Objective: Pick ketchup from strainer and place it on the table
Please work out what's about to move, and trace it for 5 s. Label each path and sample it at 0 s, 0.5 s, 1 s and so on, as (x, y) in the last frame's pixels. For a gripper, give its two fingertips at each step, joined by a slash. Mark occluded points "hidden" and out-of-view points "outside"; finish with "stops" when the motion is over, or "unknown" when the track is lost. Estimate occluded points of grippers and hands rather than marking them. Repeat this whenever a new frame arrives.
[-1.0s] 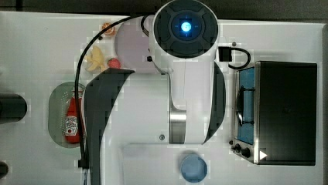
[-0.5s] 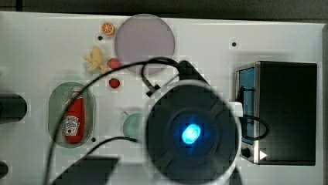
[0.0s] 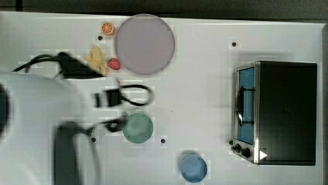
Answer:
red ketchup bottle: (75, 116) (75, 116) (75, 116) (75, 116) (75, 116) (76, 116) (75, 114) (71, 110) (52, 102) (78, 79) (144, 60)
gripper: (118, 116)/(87, 96) (64, 137)/(35, 130) (49, 143)/(21, 141) (78, 136)/(54, 136) (82, 134)/(59, 135) (82, 132)/(60, 132) (81, 129)/(66, 129) (79, 128)/(63, 127) (48, 126)/(30, 121) (66, 105)/(47, 98) (143, 82)/(127, 73)

